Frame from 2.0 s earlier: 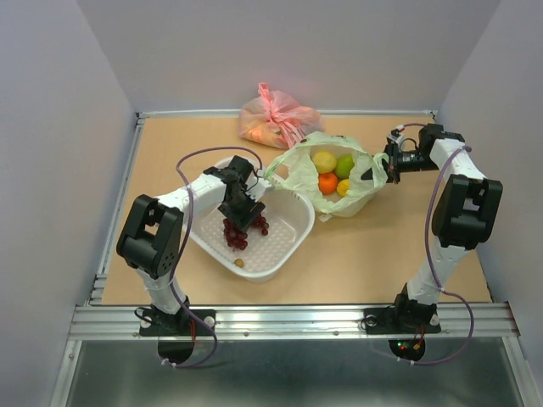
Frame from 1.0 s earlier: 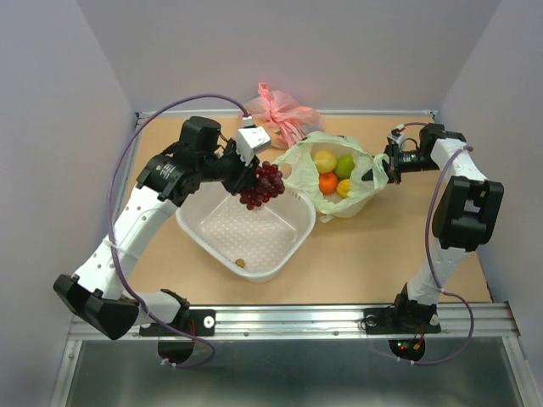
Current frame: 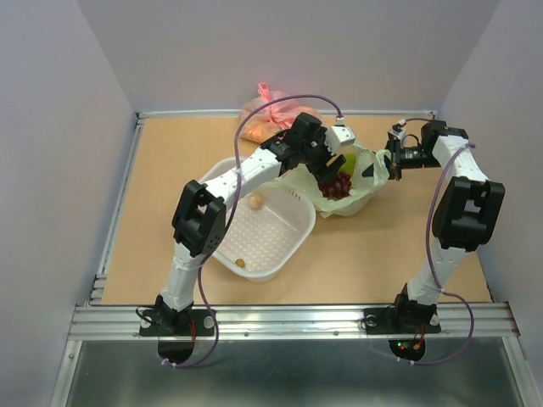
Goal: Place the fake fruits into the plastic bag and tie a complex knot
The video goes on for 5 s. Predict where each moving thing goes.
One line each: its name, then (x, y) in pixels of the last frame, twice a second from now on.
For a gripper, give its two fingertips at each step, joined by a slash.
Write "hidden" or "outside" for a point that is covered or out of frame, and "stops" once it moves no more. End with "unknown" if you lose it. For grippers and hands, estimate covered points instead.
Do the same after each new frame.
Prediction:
bunch of dark red grapes: (335, 184) (334, 197) (334, 197) (334, 197) (334, 197) (332, 196) (332, 197) (332, 197) (332, 197) (330, 198) (323, 200)
light green plastic bag: (331, 177) (332, 179) (332, 179) (332, 179) (332, 179) (327, 178) (327, 179) (327, 179) (327, 179) (327, 181) (321, 185)
white plastic basket: (246, 218) (246, 218) (246, 218) (246, 214) (234, 187) (188, 141) (171, 145) stops
beige garlic-like bulb: (255, 201) (255, 201) (255, 201) (254, 198) (237, 176) (201, 133) (190, 132) hidden (190, 132) stops
small brown round fruit: (239, 263) (239, 263) (239, 263) (242, 259) (246, 221) (212, 133) (202, 135) hidden (207, 137) (207, 137) hidden
yellow apple: hidden (324, 157) (324, 157) (324, 157) (325, 157) (325, 157) (325, 157) (325, 157) (325, 157) (323, 160) (316, 171)
green lime: hidden (313, 166) (313, 166) (313, 166) hidden (312, 166) (312, 166) (312, 166) (312, 166) (308, 168) (296, 174)
robot's left gripper: (326, 158)/(337, 176) (287, 132)/(303, 158) (192, 147)/(212, 165) (198, 174)/(213, 188) (187, 171)/(191, 171) (132, 151)/(136, 149) (125, 156)/(148, 139) (206, 132)/(230, 148) (246, 177)/(265, 186) (264, 186)/(274, 188) (262, 171)/(262, 171)
robot's right gripper: (362, 174)/(362, 174) (362, 174)/(362, 174) (363, 175)/(363, 175) (363, 175)/(363, 175) (363, 174)/(363, 174) (364, 172)/(364, 172) (365, 174)/(365, 174) (365, 177)/(365, 177) (365, 178)/(365, 178) (364, 182)/(364, 182) (366, 188)/(366, 188)

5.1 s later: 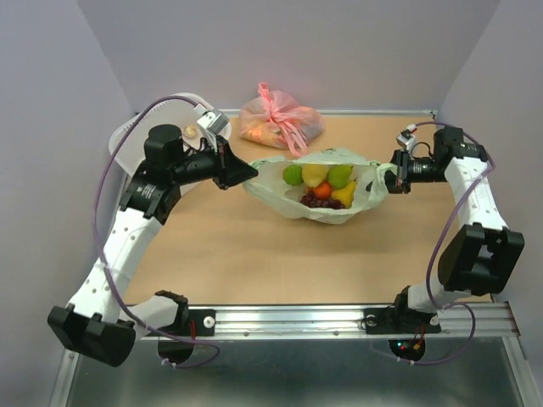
light green plastic bag: (320, 186) (314, 193) (312, 191) (312, 190) (315, 177) (316, 162) (314, 182) (316, 206) (316, 206) (318, 207) (322, 211)
yellow apple: (315, 174) (298, 203) hidden hidden hidden hidden hidden hidden hidden hidden hidden
green pear: (339, 176) (311, 184) (310, 182) (310, 181) (310, 181) hidden hidden hidden hidden hidden hidden
orange: (322, 190) (301, 203) (302, 201) (301, 200) (301, 199) hidden hidden hidden hidden hidden hidden
yellow pear: (344, 194) (320, 201) (319, 199) (319, 197) (320, 197) hidden hidden hidden hidden hidden hidden
robot's left gripper: (259, 171)/(259, 171) (259, 163)/(259, 163) (256, 151)/(256, 151) (252, 148)/(252, 148) (251, 143)/(251, 143) (230, 113)/(230, 113) (237, 126)/(237, 126) (232, 128)/(245, 138) (309, 119)/(320, 142) (325, 169)/(328, 184) (330, 199)/(332, 210)
robot's right gripper: (366, 188)/(366, 188) (370, 153)/(382, 160) (382, 169)/(401, 169) (379, 176)/(390, 175) (385, 155)/(385, 155) (409, 118)/(409, 118) (403, 122)/(403, 122) (389, 155)/(389, 155) (394, 152)/(394, 152) (395, 159)/(395, 159) (394, 156)/(394, 156)

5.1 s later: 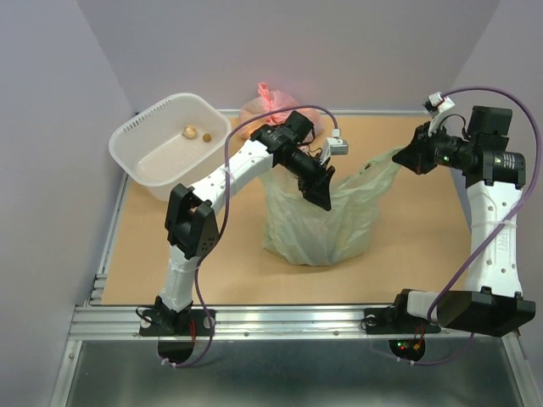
light green plastic bag: (323, 212) (322, 217) (320, 215) (319, 214) (320, 215) (312, 210) (294, 201) (286, 201) (290, 209) (290, 212) (289, 217)
robot's left gripper: (329, 200)/(331, 208) (325, 207)/(325, 207) (324, 202)/(324, 202) (322, 205)/(322, 205) (326, 209)/(326, 209) (325, 202)/(325, 202) (293, 187)/(293, 187) (287, 195)/(287, 195) (295, 205)/(295, 205) (298, 206)/(298, 206) (293, 219)/(293, 219)
robot's right gripper: (393, 156)/(393, 156) (382, 186)/(402, 173) (377, 204)/(394, 180) (367, 208)/(374, 182) (354, 207)/(356, 182) (350, 196)/(350, 196) (320, 186)/(320, 186) (321, 188)/(321, 188) (316, 190)/(324, 184) (311, 179)/(311, 179) (310, 195)/(310, 195)

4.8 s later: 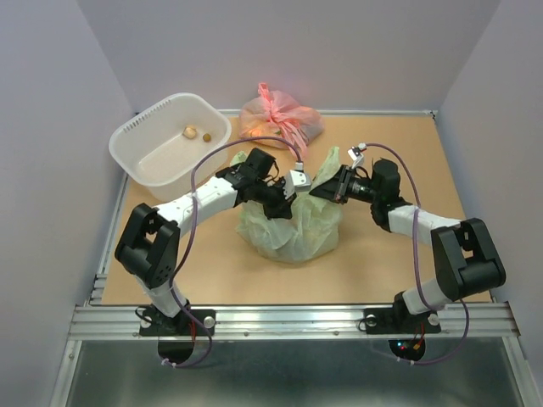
robot's left gripper: (292, 217)/(292, 217) (295, 203)/(297, 212) (293, 216)/(294, 220) (227, 144)/(245, 168) (240, 192)/(254, 207) (270, 189)/(281, 206) (289, 194)/(297, 212) (284, 195)/(284, 195) (284, 215)/(284, 215) (281, 215)/(281, 215) (280, 215)/(281, 218)
robot's right gripper: (310, 190)/(310, 190) (311, 202)/(311, 202) (310, 206)/(310, 206) (310, 208)/(310, 208) (303, 204)/(303, 204) (299, 209)/(299, 209) (293, 208)/(293, 208) (296, 204)/(296, 204) (298, 208)/(298, 208) (305, 215)/(306, 212) (307, 202)/(307, 202)

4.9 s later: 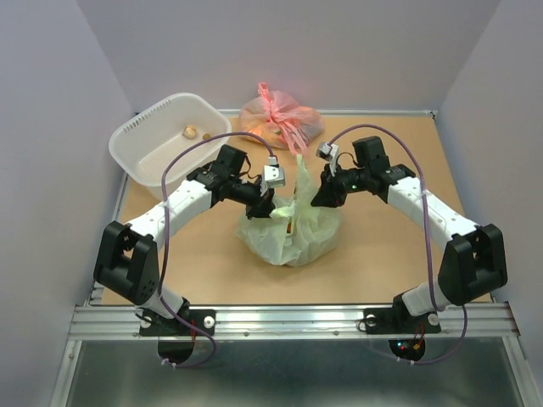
robot's left gripper: (280, 217)/(280, 217) (276, 202)/(278, 226) (285, 205)/(285, 205) (293, 205)/(293, 205) (295, 203)/(295, 203) (258, 167)/(265, 181) (268, 152)/(272, 173) (275, 158)/(276, 179) (274, 173)/(274, 173) (292, 212)/(292, 212) (295, 217)/(295, 217)
robot's right gripper: (309, 204)/(310, 202) (306, 201)/(306, 201) (304, 203)/(305, 202) (299, 216)/(300, 199) (292, 202)/(293, 196) (293, 201)/(293, 201) (293, 202)/(293, 202) (290, 204)/(290, 204) (291, 201)/(291, 201) (288, 187)/(288, 187) (294, 193)/(294, 193)

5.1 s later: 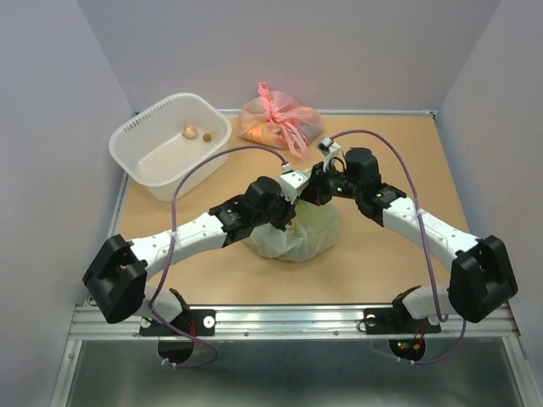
light green plastic bag: (291, 223) (290, 223) (289, 228) (297, 232) (299, 232) (299, 232) (300, 232) (301, 232) (302, 232) (299, 229) (299, 223)
robot's left gripper: (294, 214)/(294, 214) (292, 214)/(292, 214) (286, 216)/(286, 216) (301, 207)/(301, 207) (293, 208)/(293, 208) (295, 218)/(295, 218) (310, 213)/(310, 213) (310, 214)/(310, 214) (312, 213)/(312, 213) (300, 202)/(300, 202) (299, 205)/(299, 205)
robot's right gripper: (294, 193)/(294, 193) (308, 191)/(319, 176) (307, 207)/(308, 206) (308, 231)/(308, 231) (322, 194)/(325, 191) (316, 200)/(318, 199) (312, 210)/(319, 205) (318, 206)/(324, 183) (307, 214)/(305, 203) (301, 190)/(301, 190) (295, 173)/(295, 173)

